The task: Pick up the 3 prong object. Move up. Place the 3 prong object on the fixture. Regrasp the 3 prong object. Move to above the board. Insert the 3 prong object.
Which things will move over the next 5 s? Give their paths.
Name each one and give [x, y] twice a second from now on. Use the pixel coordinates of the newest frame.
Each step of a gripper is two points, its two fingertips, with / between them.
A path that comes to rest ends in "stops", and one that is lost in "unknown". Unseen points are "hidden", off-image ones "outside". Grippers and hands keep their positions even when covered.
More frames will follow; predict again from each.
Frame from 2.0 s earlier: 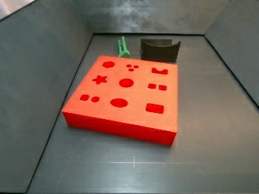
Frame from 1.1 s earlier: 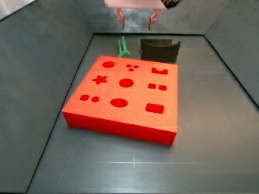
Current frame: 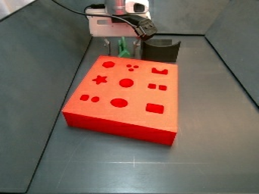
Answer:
green three-prong peg: [123, 49] [120, 48] [120, 48] [121, 48] [121, 41] [121, 32] [121, 16] [122, 1] [135, 1] [148, 0] [157, 2]
gripper: [134, 53]/[112, 54] [125, 52]/[115, 52] [125, 52]/[115, 52] [127, 52]/[118, 52] [128, 45]/[118, 46] [128, 33]/[118, 34] [128, 17]/[117, 17] [130, 1]/[118, 2] outside/[129, 1] [153, 4]/[140, 5] [164, 5]/[151, 6]

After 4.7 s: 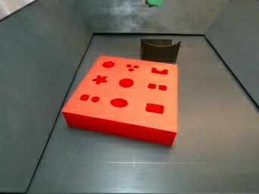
green three-prong peg: [154, 0] [158, 4] [163, 8] [164, 21] [164, 34] [162, 40] stops
gripper: [158, 5]/[145, 6] [168, 5]/[155, 6] [171, 8]/[158, 9] [168, 30]/[157, 30] [167, 44]/[157, 44] [174, 44]/[150, 44] [178, 29]/[152, 28] [183, 11]/[155, 9] outside stops

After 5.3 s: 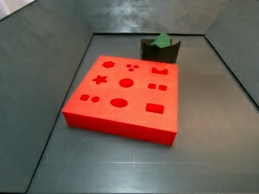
green three-prong peg: [161, 41] [161, 41] [161, 41] [161, 41] [161, 41] [161, 41] [161, 40] [159, 36] [154, 17] [147, 2] hidden
gripper: outside outside outside outside [182, 7]/[153, 7] [178, 29]/[152, 31] [175, 45]/[150, 46] [166, 41]/[154, 41] [161, 24]/[148, 24] outside outside

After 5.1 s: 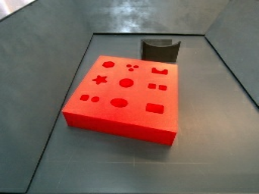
green three-prong peg: hidden hidden [128, 0] [127, 0] [128, 3] [129, 6] [134, 14] [140, 18] [141, 26] [141, 29] [141, 33]
gripper: outside outside outside outside outside outside outside outside/[135, 0] [151, 16]/[138, 18] [152, 19]/[139, 22] [150, 27]/[138, 29]

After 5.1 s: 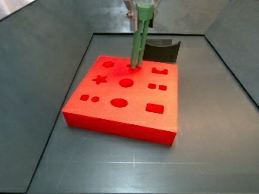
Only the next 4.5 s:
green three-prong peg: [141, 33] [140, 35] [138, 35] [137, 35] [138, 34] [138, 35] [139, 38] [138, 45] [135, 52] [136, 52]
gripper: [150, 28]/[138, 30] [149, 29]/[137, 32] [146, 30]/[136, 33] [146, 29]/[136, 32] [146, 29]/[136, 32] [146, 30]/[136, 33] [150, 30]/[140, 33] [145, 41]/[136, 45] [141, 47]/[132, 52] [142, 47]/[134, 52]

